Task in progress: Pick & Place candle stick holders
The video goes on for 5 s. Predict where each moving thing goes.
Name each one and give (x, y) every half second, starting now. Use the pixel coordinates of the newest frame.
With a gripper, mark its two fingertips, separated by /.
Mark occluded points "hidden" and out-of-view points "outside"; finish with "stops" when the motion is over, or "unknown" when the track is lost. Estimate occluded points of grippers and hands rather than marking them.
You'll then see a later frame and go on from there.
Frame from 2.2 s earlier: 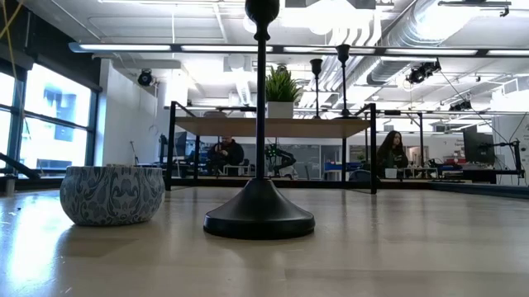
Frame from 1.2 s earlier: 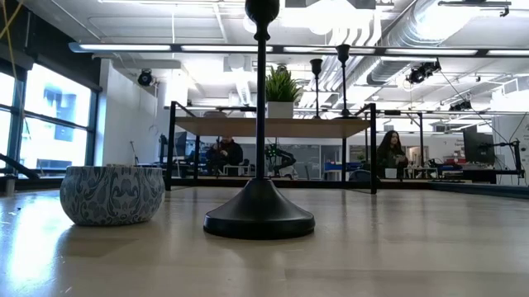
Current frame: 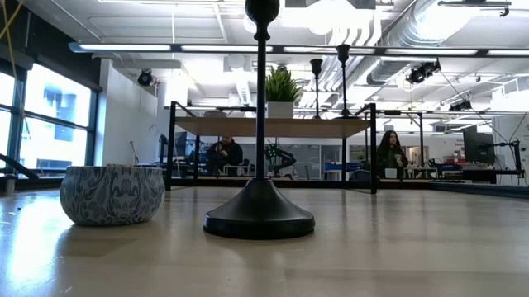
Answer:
small white patterned candle holder: hidden hidden hidden hidden hidden hidden (230, 31) (228, 81) (227, 106) (230, 107) (229, 109)
robot's left gripper: outside outside outside outside outside outside (228, 15)/(231, 22) (234, 73)/(237, 81) (229, 96)/(229, 105) (231, 105)/(230, 115) (233, 106)/(231, 119)

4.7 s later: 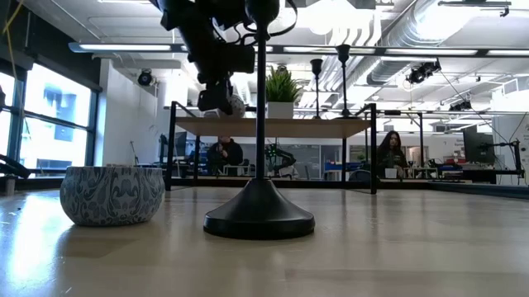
robot's left gripper: (231, 106)/(230, 115) (234, 106)/(232, 117) (234, 83)/(231, 95) outside outside outside outside outside outside outside outside

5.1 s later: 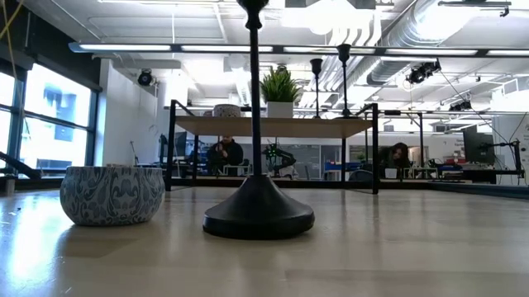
tall black candlestick holder: (256, 126) (260, 132) (260, 132) (260, 132) (258, 131) (266, 108) (277, 79) (289, 51) (311, 34) (335, 20) (360, 6)
robot's left gripper: outside (257, 10)/outside (259, 18)/outside (258, 22)/outside (259, 28)/outside (261, 31)/(264, 6) (255, 14)/(255, 12) outside outside outside outside

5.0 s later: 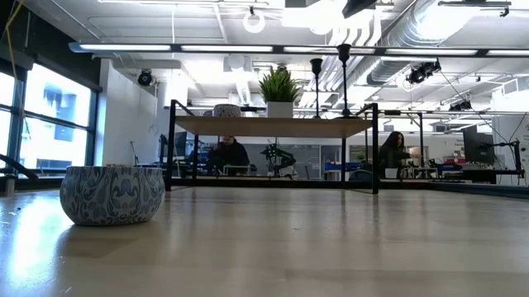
tall black candlestick holder: (360, 6) (361, 6) (364, 4) (366, 4) (301, 57) (219, 122) (153, 175) stops
blue patterned bowl candle holder: (112, 196) (112, 196) (112, 196) (112, 196) (102, 196) (89, 196) (79, 196) stops

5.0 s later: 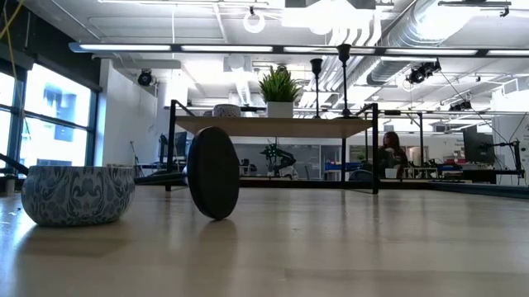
tall black candlestick holder: (156, 175) (153, 175) (153, 175) (154, 175) (155, 175) (156, 175) (157, 175) (157, 175) (156, 175) (150, 175) (150, 135)
robot's left gripper: outside (107, 77)/(32, 43) (99, 141)/(24, 133) (109, 152)/(31, 138) (109, 167)/(34, 162) (107, 180)/(38, 188) (109, 188)/(36, 199) (100, 203)/(19, 214) (85, 205)/(46, 210) (72, 204)/(52, 206) (83, 156)/(65, 158)

